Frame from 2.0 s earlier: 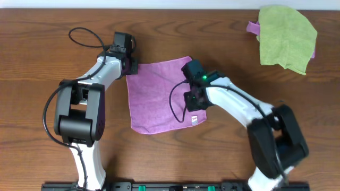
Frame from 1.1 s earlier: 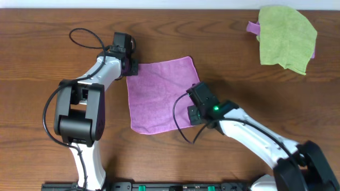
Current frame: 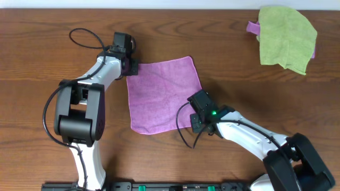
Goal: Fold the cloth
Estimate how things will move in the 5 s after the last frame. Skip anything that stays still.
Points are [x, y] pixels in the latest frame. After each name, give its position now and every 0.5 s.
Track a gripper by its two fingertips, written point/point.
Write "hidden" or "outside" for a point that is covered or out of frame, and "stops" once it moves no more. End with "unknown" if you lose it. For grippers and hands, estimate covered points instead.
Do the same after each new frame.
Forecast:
robot's left gripper: [129, 68]/[129, 68] [131, 65]/[131, 65] [125, 67]/[136, 67] [112, 52]/[136, 51] [119, 98]/[145, 97] [115, 145]/[141, 139] [131, 124]/[155, 120] [126, 135]/[155, 142] [99, 137]/[129, 135] [98, 129]/[127, 122] [102, 97]/[132, 96]
robot's right gripper: [200, 123]/[200, 123] [193, 129]/[193, 129] [192, 130]/[192, 130] [192, 111]/[218, 108] [215, 131]/[245, 127] [207, 138]/[234, 135] [203, 121]/[231, 118] [243, 147]/[272, 141] [231, 137]/[259, 134] [209, 124]/[238, 119] [205, 123]/[233, 116]

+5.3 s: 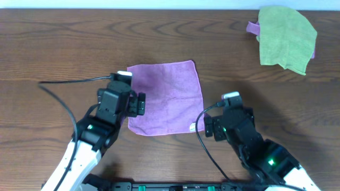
robot's left gripper: [114, 90]/[141, 94] [114, 88]/[140, 91] [110, 97]/[137, 100] [110, 116]/[135, 118] [121, 125]/[143, 124] [130, 132]/[150, 128] [133, 134]/[152, 128] [131, 142]/[150, 135] [130, 137]/[149, 130] [133, 130]/[152, 123] [133, 130]/[153, 124]
robot's right gripper: [206, 114]/[235, 108] [213, 103]/[243, 99] [228, 120]/[258, 117] [217, 128]/[244, 126] [207, 133]/[231, 132] [193, 137]/[213, 140] [189, 144]/[208, 145] [192, 143]/[211, 144] [195, 133]/[209, 135] [196, 128]/[207, 129] [194, 127]/[204, 128]

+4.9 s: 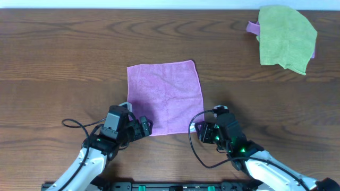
purple cloth: [165, 99] [165, 99] [165, 99] [165, 99] [165, 99] [165, 99] [165, 99] [165, 99] [165, 97] [164, 91] [164, 85]
robot's left gripper: [133, 130]/[152, 124] [135, 131]/[152, 125] [142, 133]/[143, 133] [143, 133]/[143, 133] [143, 133]/[143, 133] [143, 133]/[144, 133] [143, 133]/[144, 133] [143, 133]/[144, 133] [146, 123]/[147, 123] [143, 112]/[143, 112] [135, 105]/[135, 104]
robot's right gripper: [195, 126]/[205, 127] [197, 131]/[200, 131] [199, 132]/[199, 132] [195, 131]/[200, 132] [191, 129]/[203, 131] [196, 126]/[206, 129] [193, 123]/[201, 125] [198, 128]/[198, 128] [196, 127]/[196, 127] [195, 105]/[195, 105] [198, 97]/[198, 97]

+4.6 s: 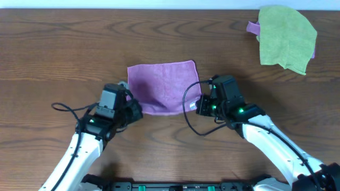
purple cloth: [164, 89] [164, 85] [163, 82] [163, 82] [163, 81] [163, 80] [163, 78] stops
robot's left gripper: [140, 108]/[141, 108] [135, 104]/[135, 103] [134, 99]/[134, 99] [129, 89]/[130, 89] [133, 80]/[134, 80] [134, 73]/[134, 73] [136, 73]/[136, 73] [133, 75]/[134, 75] [129, 65]/[129, 65] [132, 65]/[132, 65] [134, 73]/[134, 73]
robot's right gripper: [197, 103]/[197, 103] [198, 95]/[198, 95] [196, 91]/[196, 91] [191, 80]/[191, 80] [196, 75]/[196, 75] [194, 67]/[194, 67] [197, 67]/[197, 67] [195, 68]/[195, 68] [190, 60]/[190, 60] [193, 61]/[193, 61] [196, 70]/[196, 70]

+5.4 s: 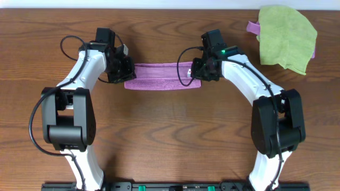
robot's left gripper: [134, 77]/[135, 77] [134, 81]/[134, 81] [118, 86]/[138, 78] [112, 71]/[133, 63] [95, 78]/[119, 70] [91, 103]/[114, 94] [105, 90]/[124, 83] [143, 82]/[143, 82] [143, 81]/[144, 81] [138, 84]/[138, 84] [141, 83]/[141, 83]
robot's right gripper: [197, 75]/[197, 75] [197, 79]/[197, 79] [194, 78]/[215, 83] [196, 67]/[219, 73] [203, 68]/[229, 73] [201, 97]/[224, 102] [196, 97]/[215, 105] [196, 97]/[215, 105] stops

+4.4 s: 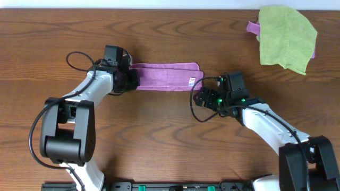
robot's right gripper: [194, 97]/[213, 104] [193, 96]/[212, 103] [191, 86]/[208, 93] [190, 83]/[206, 92] [192, 90]/[209, 98] [204, 107]/[222, 110] [201, 102]/[218, 105] [190, 90]/[204, 93] [192, 86]/[202, 90] [191, 77]/[200, 82] [196, 83]/[196, 83]

